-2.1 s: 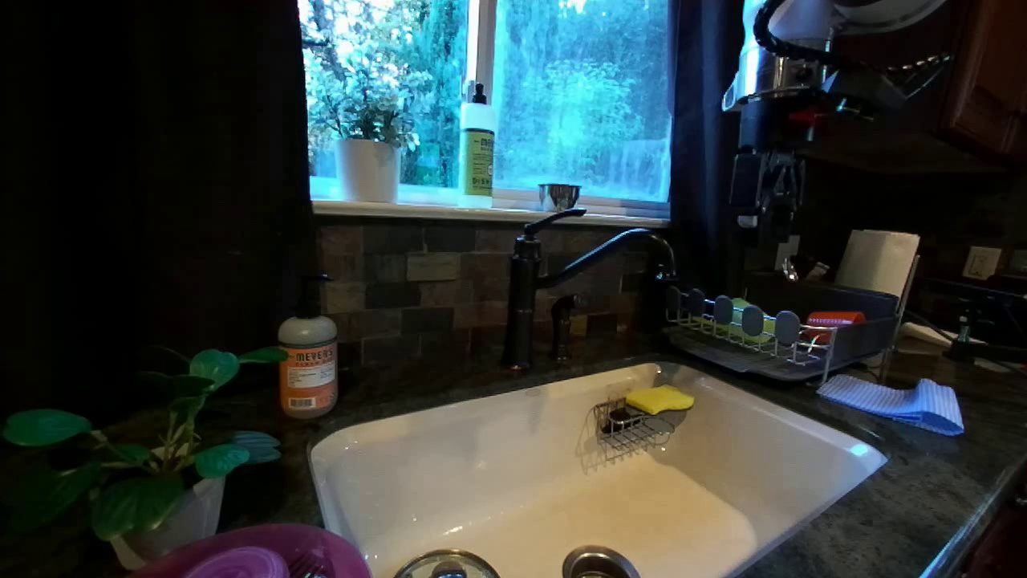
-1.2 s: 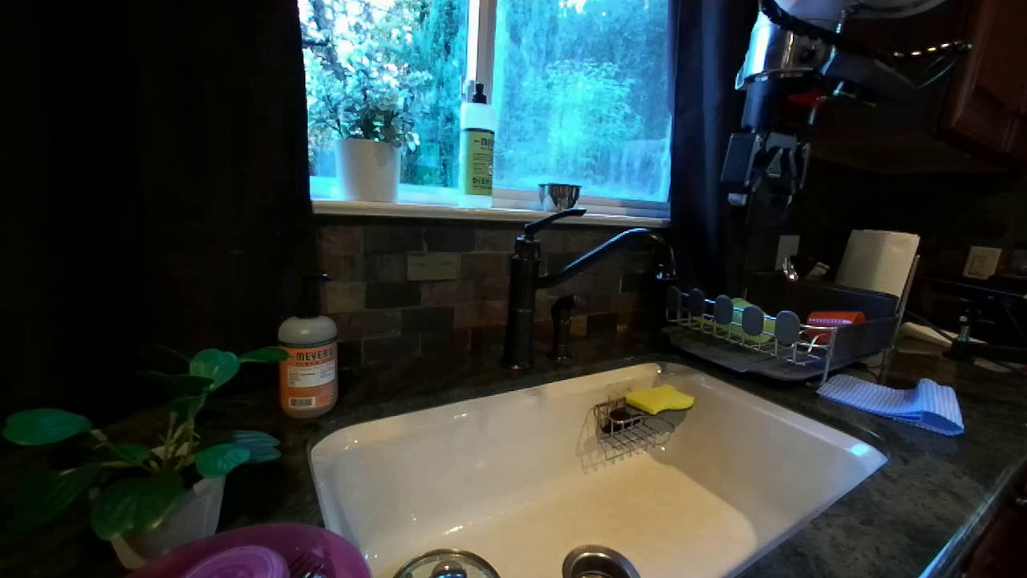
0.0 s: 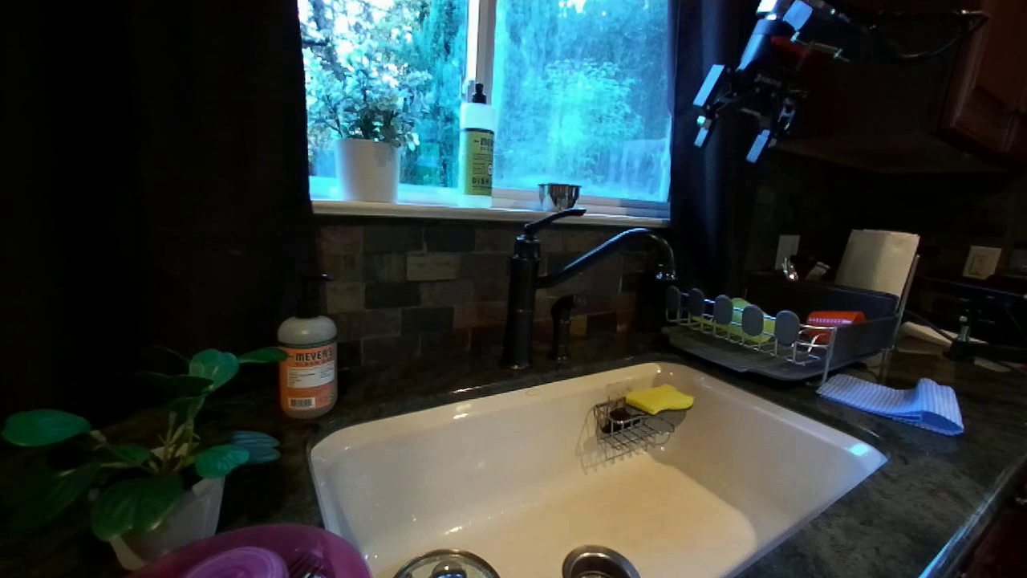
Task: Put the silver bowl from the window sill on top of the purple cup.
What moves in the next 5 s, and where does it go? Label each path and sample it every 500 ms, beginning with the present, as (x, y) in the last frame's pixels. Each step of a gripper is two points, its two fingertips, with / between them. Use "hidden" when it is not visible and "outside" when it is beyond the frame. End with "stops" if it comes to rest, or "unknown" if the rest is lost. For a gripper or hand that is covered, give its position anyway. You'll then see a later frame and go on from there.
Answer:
silver bowl: (558, 198) (558, 198) (558, 198) (558, 198) (558, 198) (558, 198) (558, 198) (556, 197) (546, 194) (557, 187) (550, 168)
gripper: (751, 162)/(703, 149) (710, 123)/(665, 99) (702, 124)/(657, 100) (664, 136)/(622, 114) (629, 154)/(590, 131) (626, 181)/(587, 161) (598, 197)/(562, 178) (576, 203)/(554, 192) (568, 199)/(566, 198) (584, 193)/(581, 192) (577, 170)/(574, 169)

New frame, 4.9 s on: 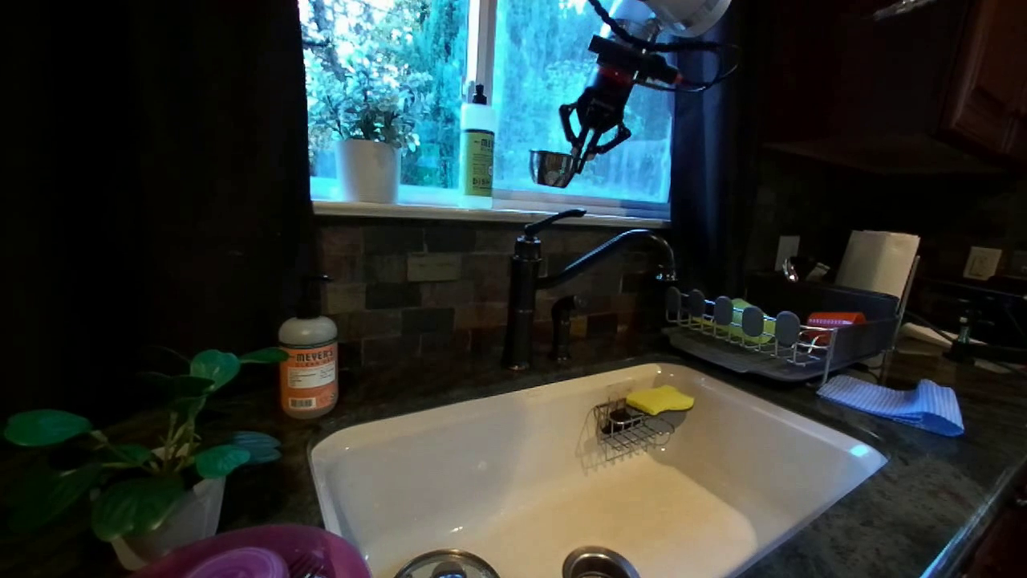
silver bowl: (552, 169) (534, 165) (518, 169) (462, 191) (399, 238) (365, 266) (272, 272) (148, 270) (81, 299) (101, 379) (142, 436)
gripper: (579, 174)/(575, 173) (566, 165)/(562, 163) (564, 170)/(560, 169) (494, 191)/(491, 190) (426, 248)/(422, 248) (425, 248)/(421, 248) (250, 265)/(242, 267) (157, 249)/(147, 248) (180, 281)/(170, 282) (213, 336)/(199, 337) (311, 395)/(300, 396)

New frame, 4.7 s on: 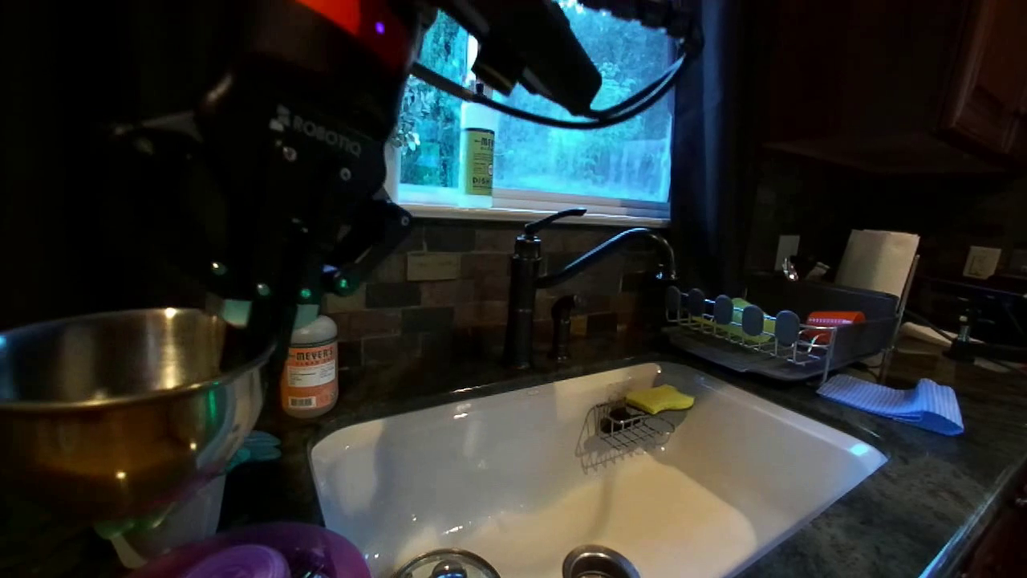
silver bowl: (112, 417) (167, 451) (222, 485) (237, 513) (221, 520) (209, 526) (199, 532) (221, 534) stops
gripper: (260, 369)/(246, 371) (319, 406)/(308, 407) (330, 443)/(319, 445) (344, 476)/(334, 479) (322, 470)/(312, 473) (319, 479)/(308, 482) (309, 483)/(298, 486) (320, 482)/(306, 487) (358, 460)/(256, 494) (354, 463)/(258, 494) (344, 399)/(134, 437)

